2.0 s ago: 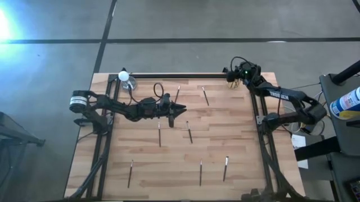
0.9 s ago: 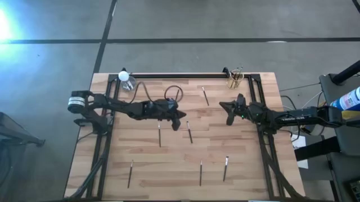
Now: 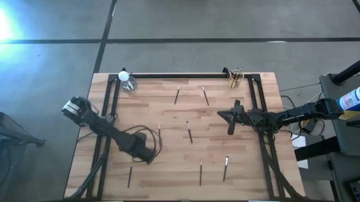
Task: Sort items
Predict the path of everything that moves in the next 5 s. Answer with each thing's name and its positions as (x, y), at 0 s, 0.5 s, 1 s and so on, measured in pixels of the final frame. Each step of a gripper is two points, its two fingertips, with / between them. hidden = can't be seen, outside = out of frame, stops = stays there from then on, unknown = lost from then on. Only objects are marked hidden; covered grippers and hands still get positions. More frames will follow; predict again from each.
thin black makeup brush: (130, 174) (131, 173) (133, 172) (134, 172) (131, 173) (144, 160) (168, 136) (180, 121) (181, 117) stops
robot's left gripper: (139, 153)/(142, 154) (132, 161)/(134, 161) (132, 162)/(134, 162) (130, 161)/(132, 161) (131, 161)/(132, 161) (141, 149)/(141, 149) (170, 130)/(170, 130) (179, 117)/(179, 117) (180, 113)/(180, 113) stops
robot's right gripper: (217, 113)/(217, 113) (217, 113)/(217, 113) (217, 113)/(217, 113) (217, 113)/(217, 113) (217, 113)/(217, 113) (217, 113)/(217, 113) (217, 112)/(217, 112) (207, 114)/(207, 114) (190, 122)/(191, 117) (183, 121)/(184, 116) (178, 117)/(178, 115)

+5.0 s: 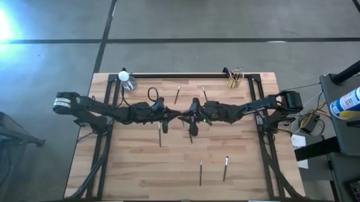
thin black makeup brush: (182, 117) (193, 106) (205, 95) (218, 82) (230, 74) (236, 76) (236, 79) (235, 79) (235, 80) (235, 80) hidden
robot's left gripper: (180, 112)/(180, 112) (180, 110)/(180, 111) (175, 109)/(176, 111) (171, 108)/(172, 110) stops
robot's right gripper: (178, 117)/(178, 115) (181, 114)/(181, 114) (197, 101)/(197, 101) (218, 74)/(218, 74) (232, 61)/(232, 61) (240, 61)/(240, 61) (238, 63)/(238, 62) (238, 63)/(238, 63) (238, 66)/(238, 66) (236, 68)/(238, 68) (233, 67)/(234, 67)

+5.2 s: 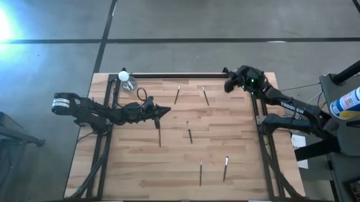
thin black makeup brush: (160, 135) (160, 135) (160, 135) (160, 135) (160, 135) (157, 134) (154, 132) (158, 124) (171, 115) (184, 109) (187, 109)
robot's left gripper: (171, 108)/(171, 108) (171, 109)/(171, 109) (170, 109)/(171, 110) (157, 120)/(160, 121) (158, 124)/(160, 125) (158, 125)/(160, 125) (160, 123)/(160, 124) (161, 116)/(161, 116) (177, 108)/(177, 108) (186, 103)/(186, 103) (189, 102)/(189, 102)
robot's right gripper: (228, 73)/(228, 73) (215, 93)/(215, 93) (214, 101)/(214, 101) (214, 102)/(214, 102) (214, 103)/(214, 103) (213, 103)/(213, 103) (213, 103)/(213, 103) (213, 103)/(213, 103) (212, 105)/(212, 105) (201, 107)/(201, 105) (189, 108)/(190, 104)

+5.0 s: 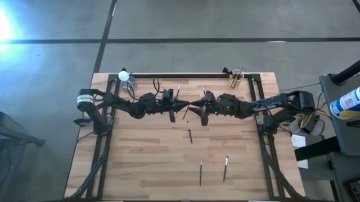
thin black makeup brush: (187, 109) (188, 109) (192, 104) (218, 76) (232, 70) (233, 73) (234, 76) stops
robot's left gripper: (189, 102)/(189, 102) (189, 102)/(189, 102) (185, 101)/(185, 102) (179, 106)/(179, 107) stops
robot's right gripper: (189, 108)/(190, 104) (187, 106)/(187, 105) (191, 101)/(191, 101) (217, 75)/(217, 75) (230, 62)/(230, 62) (236, 60)/(236, 60) (235, 68)/(235, 68) (236, 71)/(238, 70) (235, 70)/(235, 70) (225, 79)/(225, 79) (217, 87)/(217, 87)

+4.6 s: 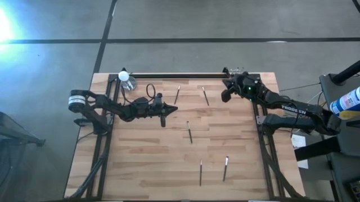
robot's right gripper: (223, 81)/(223, 81) (216, 89)/(216, 89) (214, 105)/(214, 105) (212, 114)/(212, 114) (209, 119)/(209, 119) (213, 133)/(213, 133) (222, 142)/(223, 141) (226, 155)/(231, 154) (226, 158)/(230, 157) stops

